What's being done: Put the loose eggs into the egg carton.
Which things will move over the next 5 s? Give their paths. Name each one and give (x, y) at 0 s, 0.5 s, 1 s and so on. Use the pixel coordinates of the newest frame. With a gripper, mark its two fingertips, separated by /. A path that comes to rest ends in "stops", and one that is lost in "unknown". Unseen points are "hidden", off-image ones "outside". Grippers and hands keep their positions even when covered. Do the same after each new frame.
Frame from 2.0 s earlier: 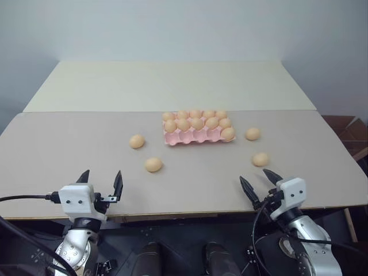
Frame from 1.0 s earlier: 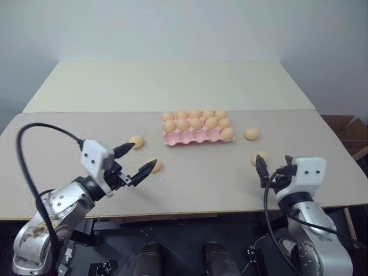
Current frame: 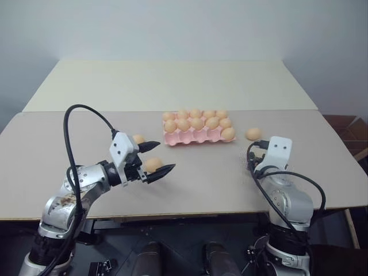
brown egg: (262, 159) (255, 145) (219, 126) (212, 132) (212, 133) (211, 133) (211, 133) (211, 133) (211, 133) (211, 133) hidden
brown egg: (252, 134) (252, 134) (250, 133) (250, 133) (251, 133) (250, 133) (250, 133) (251, 133) (231, 121) (199, 128) (197, 134)
left gripper: (160, 143)/(175, 164) (154, 140)/(171, 160) (149, 143)/(168, 161) (147, 143)/(166, 161) (146, 141)/(165, 160) (157, 137)/(175, 159) (167, 139)/(183, 162) (170, 141)/(185, 164) (153, 143)/(171, 164) (145, 144)/(163, 165) (141, 144)/(161, 163)
right gripper: (252, 155)/(270, 156) (246, 141)/(263, 141) (211, 124)/(227, 121) (204, 130)/(220, 127) (204, 119)/(229, 116) (236, 116)/(266, 114) (244, 122)/(269, 121) (243, 131)/(259, 131) (221, 122)/(238, 117) (188, 129)/(205, 122) (189, 129)/(208, 121)

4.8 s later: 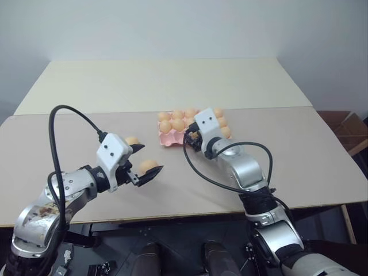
brown egg: (195, 134) (200, 135) (200, 135) (200, 135) (201, 135) stops
brown egg: (149, 166) (153, 166) (153, 166) (153, 166) (169, 144) (182, 134) (187, 135) stops
brown egg: (132, 143) (136, 142) (136, 142) (136, 142) (138, 141) (139, 140) (138, 141) (137, 141) (137, 141) (139, 141) (156, 129)
left gripper: (145, 145)/(163, 166) (134, 141)/(156, 159) (139, 149)/(161, 165) (145, 157)/(164, 170) (164, 136)/(178, 147) (177, 128)/(190, 136) (174, 122)/(192, 131) (137, 123)/(165, 135) (124, 133)/(147, 143) (131, 135)/(147, 141) (150, 122)/(164, 129)
right gripper: (186, 135)/(202, 129) (194, 120)/(216, 110) (200, 154)/(216, 136) (205, 183)/(216, 156) (205, 175)/(218, 149) (206, 173)/(220, 148) (206, 173)/(221, 149) (206, 174)/(221, 150) (195, 181)/(208, 154) (193, 179)/(205, 152) (194, 177)/(206, 150)

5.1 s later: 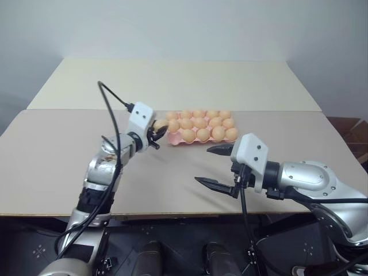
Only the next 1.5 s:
brown egg: (160, 126) (170, 133) (172, 135) (173, 137)
left gripper: (155, 119)/(168, 126) (164, 126)/(177, 133) (138, 139)/(157, 143) (112, 151)/(137, 153)
right gripper: (194, 177)/(206, 150) (196, 176)/(209, 149) (209, 166)/(226, 149) (222, 157)/(244, 149)

